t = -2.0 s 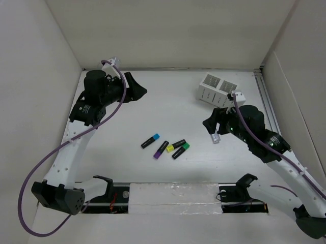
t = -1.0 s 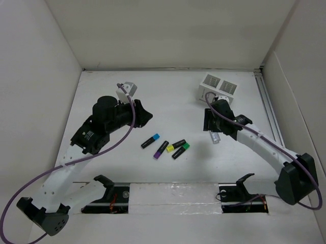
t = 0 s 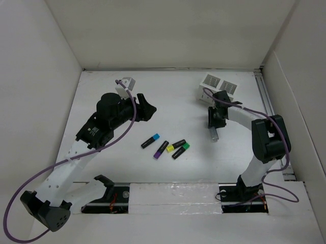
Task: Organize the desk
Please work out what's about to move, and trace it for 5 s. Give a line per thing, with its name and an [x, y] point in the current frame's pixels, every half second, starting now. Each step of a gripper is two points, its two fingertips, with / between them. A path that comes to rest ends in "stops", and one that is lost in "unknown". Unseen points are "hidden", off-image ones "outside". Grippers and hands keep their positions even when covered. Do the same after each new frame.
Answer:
clear bottle with blue cap: [213, 131] [234, 71] [232, 78] [227, 89] [227, 92] hidden [229, 95] stops
green-capped highlighter: [181, 151] [181, 151] [181, 151] [181, 151] [181, 151] [181, 151] [181, 151] [181, 151] [182, 151] [184, 152] [190, 152]
robot's left gripper: [146, 106]/[155, 107] [146, 105]/[156, 106] [143, 105]/[153, 105] [143, 104]/[152, 104] [142, 104]/[152, 104] [139, 97]/[145, 97] [144, 102]/[145, 102] [145, 105]/[149, 105] stops
robot's right gripper: [209, 126]/[215, 127] [229, 68]/[235, 70] [232, 67]/[238, 70] [227, 78]/[232, 80] [227, 75]/[237, 80] [202, 92]/[202, 92] [181, 147]/[193, 148] [177, 146]/[188, 147] [181, 145]/[189, 146] [184, 145]/[193, 146] [189, 145]/[194, 145]

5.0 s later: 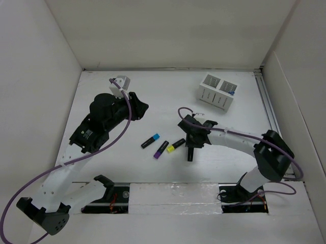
green-capped highlighter: [191, 151] [210, 86] [216, 74] [212, 85] stops
robot's left gripper: [143, 104]/[147, 104] [144, 104]/[148, 105] [143, 105]/[147, 105] [142, 104]/[146, 104] [143, 104]/[147, 104] [144, 105]/[148, 105] [146, 112]/[149, 113] [147, 119]/[150, 120] [141, 117]/[144, 118] stops
robot's right gripper: [190, 143]/[195, 144] [213, 71]/[217, 74] [220, 63]/[225, 64] [214, 70]/[221, 73] [215, 73]/[215, 73] [183, 139]/[194, 140] [175, 143]/[184, 146] [174, 138]/[180, 141] [180, 137]/[187, 138] [178, 144]/[189, 147] [177, 152]/[182, 153]

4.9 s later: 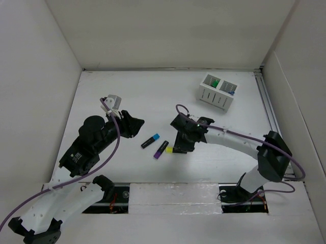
yellow-capped highlighter: [176, 150] [176, 150] [175, 147] [175, 148] [177, 145] [189, 107] [220, 71] [216, 71] [211, 82] [209, 85] [209, 85]
robot's left gripper: [139, 119]/[143, 119] [140, 119]/[144, 120] [140, 120]/[144, 121] [141, 119]/[145, 120] [140, 119]/[144, 120] [139, 120]/[144, 120] [140, 114]/[145, 114] [139, 108]/[144, 107] [134, 110]/[140, 109] [135, 116]/[143, 116] [140, 118]/[147, 120]
robot's right gripper: [177, 147]/[184, 149] [183, 154]/[185, 154] [180, 135]/[187, 137] [174, 140]/[184, 142] [177, 140]/[182, 141] [193, 95]/[197, 97] [223, 63]/[227, 65] [218, 64]/[222, 66] [211, 68]/[221, 71] [174, 126]/[180, 124] [163, 145]/[173, 143]

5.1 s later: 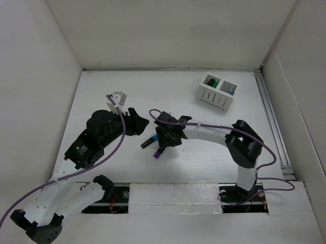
purple-capped highlighter: [161, 149] [162, 150] [166, 153] [167, 154] [168, 155] [168, 155] [167, 155] [167, 155] [175, 146] [207, 84] [219, 71]
robot's left gripper: [140, 119]/[147, 120] [140, 121]/[148, 122] [139, 120]/[147, 122] [139, 120]/[146, 121] [138, 120]/[146, 121] [140, 121]/[147, 122] [140, 121]/[148, 123] [138, 120]/[146, 122] [136, 120]/[144, 121] [133, 111]/[142, 111] [110, 98]/[121, 95]
robot's right gripper: [162, 146]/[172, 144] [157, 144]/[166, 144] [164, 141]/[170, 140] [167, 145]/[175, 144] [168, 147]/[178, 146] [166, 156]/[178, 154] [161, 146]/[169, 145] [164, 149]/[170, 148] [171, 141]/[175, 141] [213, 71]/[218, 72] [220, 63]/[224, 64]

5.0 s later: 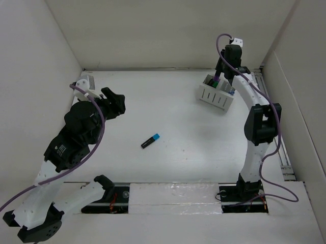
purple-capped highlighter: [219, 71] hidden hidden [211, 84] stops
blue-capped highlighter: [150, 141] [150, 141] [150, 141] [150, 141] [150, 141] [148, 140] [151, 140] [179, 110] [213, 70] [215, 69] [211, 78]
robot's left gripper: [112, 98]/[123, 95] [97, 102]/[108, 97] [99, 100]/[112, 96] [112, 103]/[125, 103] [116, 110]/[129, 111] [115, 111]/[128, 112] [112, 109]/[125, 110] [120, 107]/[133, 107] [130, 100]/[143, 99] [131, 97]/[143, 95] [129, 100]/[142, 97]
robot's right gripper: [220, 63]/[225, 64] [212, 73]/[216, 73] [204, 65]/[213, 66] [152, 140]/[162, 136] [146, 139]/[158, 138] [143, 134]/[154, 133] [149, 139]/[153, 137] [170, 101]/[175, 101] [218, 58]/[222, 59] [215, 59]/[219, 60] [208, 72]/[213, 72]

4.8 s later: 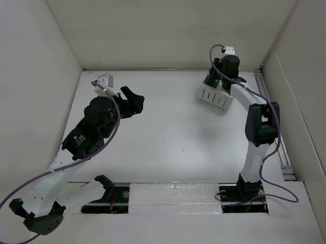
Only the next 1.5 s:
blue-capped highlighter: [212, 76] [209, 82] hidden [208, 83]
robot's left gripper: [130, 99]/[142, 96] [130, 99]/[143, 97] [142, 104]/[156, 105] [143, 107]/[157, 109]
robot's right gripper: [210, 69]/[215, 70] [206, 67]/[218, 68] [198, 56]/[198, 56] [187, 124]/[191, 122]

